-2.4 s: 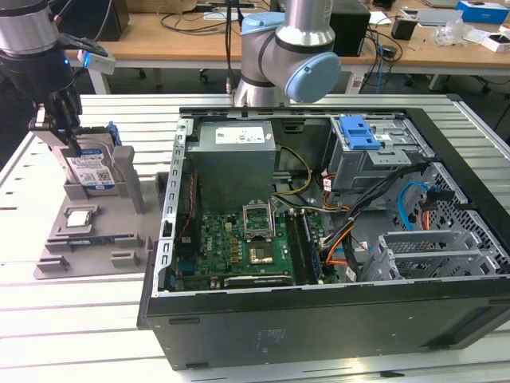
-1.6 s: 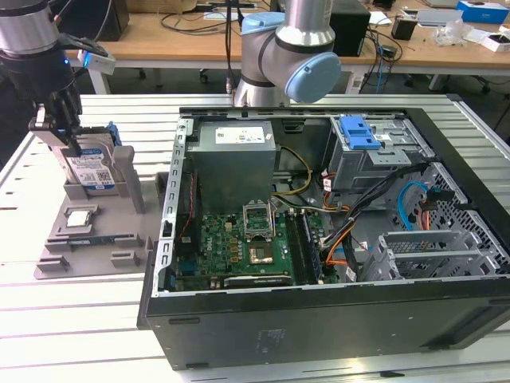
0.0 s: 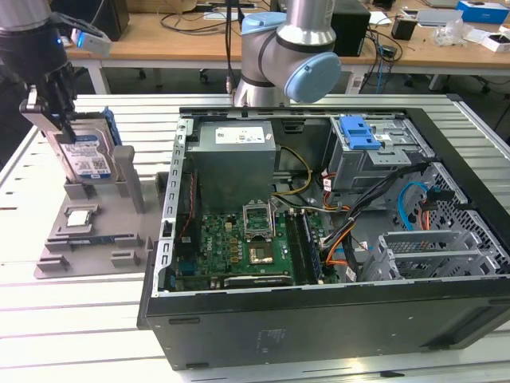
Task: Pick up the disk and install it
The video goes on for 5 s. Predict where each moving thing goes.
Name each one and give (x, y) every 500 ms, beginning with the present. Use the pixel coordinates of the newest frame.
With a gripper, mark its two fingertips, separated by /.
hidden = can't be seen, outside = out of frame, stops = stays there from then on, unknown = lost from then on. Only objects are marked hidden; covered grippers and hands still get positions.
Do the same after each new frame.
hard disk in blue caddy: (85, 149) (82, 142) (80, 134) (77, 126) (74, 119) (71, 109) (64, 89) (57, 69) (53, 55) (48, 41) (47, 37)
black two-finger gripper: (66, 144)/(69, 136) (62, 134)/(66, 127) (59, 125)/(62, 118) (55, 116)/(58, 109) (52, 108)/(55, 102) (48, 99)/(52, 93) (39, 77)/(43, 71) (29, 54)/(34, 48) (23, 39)/(28, 34) (16, 24)/(22, 20) (14, 20)/(19, 15)

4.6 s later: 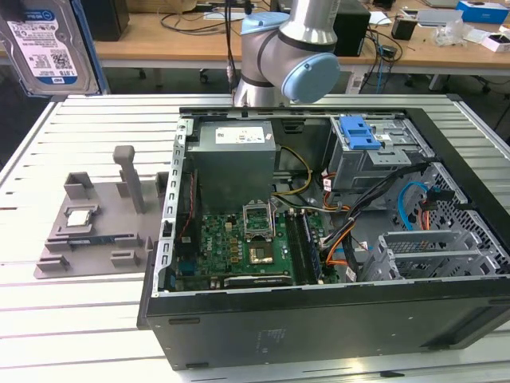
hard disk in blue caddy: (47, 39) (46, 37) (53, 36) (65, 37) (88, 37) (111, 37) (133, 37) (156, 37) (177, 37) (184, 39) (185, 42)
black two-finger gripper: (15, 22)/(21, 17) (13, 19)/(19, 14) (21, 18)/(26, 14) (34, 18)/(39, 14) (60, 19)/(64, 14) (85, 19)/(89, 14) (110, 20)/(114, 15) (135, 20)/(139, 15) (158, 21)/(160, 16) (166, 23)/(168, 17) (166, 26)/(169, 20)

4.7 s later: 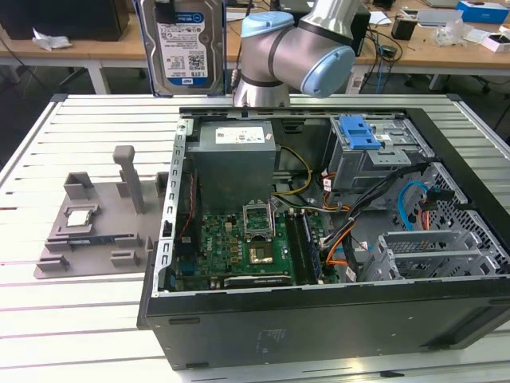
hard disk in blue caddy: (185, 40) (186, 43) (187, 46) (187, 49) (187, 51) (187, 52) (188, 54) (188, 55) (189, 56) stops
black two-finger gripper: (166, 24)/(168, 18) (167, 27)/(169, 21) (167, 30)/(170, 24) (168, 32)/(170, 26) (168, 34)/(171, 28) (168, 35)/(171, 29) (169, 37)/(171, 31) (169, 38)/(172, 32) (170, 39)/(172, 33) stops

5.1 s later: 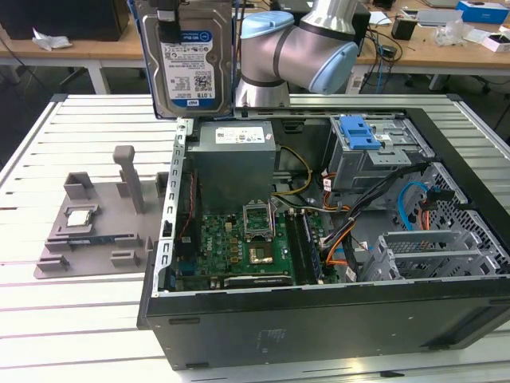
hard disk in blue caddy: (189, 60) (188, 63) (188, 66) (187, 69) (187, 72) (186, 76) (185, 83) (184, 88) (183, 92) (182, 97) (182, 101)
black two-finger gripper: (170, 43)/(172, 37) (169, 46)/(172, 40) (169, 50)/(171, 43) (168, 53)/(171, 46) (168, 56)/(170, 49) (167, 61)/(169, 53) (165, 68)/(168, 60) (164, 72)/(167, 64) (163, 77)/(166, 69) (162, 81)/(165, 73) (160, 86)/(164, 77)

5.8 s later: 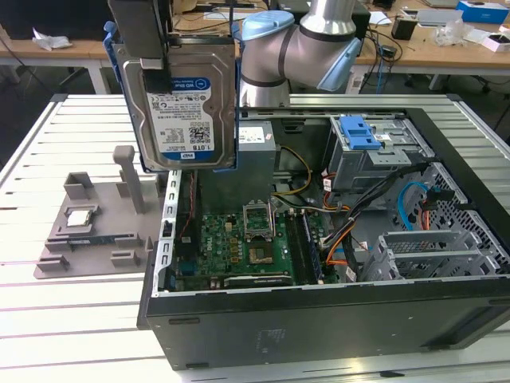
hard disk in blue caddy: (181, 107) (180, 112) (179, 116) (178, 120) (177, 126) (177, 130) (176, 134) (176, 134) (183, 134) (194, 134) (208, 134)
black two-finger gripper: (159, 93)/(163, 83) (157, 98)/(161, 88) (156, 103)/(160, 93) (155, 108)/(159, 97) (153, 114)/(157, 103) (152, 119)/(157, 108) (151, 123)/(156, 112) (151, 123)/(156, 112) (158, 123)/(163, 112) (170, 123)/(174, 112) (186, 123)/(188, 112)

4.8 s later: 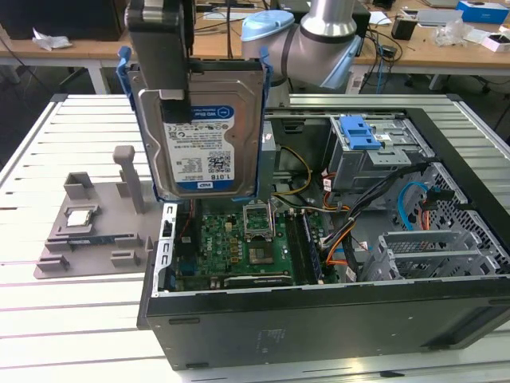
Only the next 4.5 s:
hard disk in blue caddy: (201, 134) (220, 133) (235, 133) (246, 133) (256, 133) (264, 134) (273, 134) (282, 134) (292, 135) (301, 135)
black two-finger gripper: (177, 123)/(180, 112) (198, 123)/(201, 112) (215, 123)/(217, 112) (228, 123)/(229, 112) (238, 123)/(239, 112) (248, 123)/(248, 112) (256, 123)/(256, 112) (266, 124)/(266, 113) (277, 124)/(276, 113) (287, 124)/(285, 113)

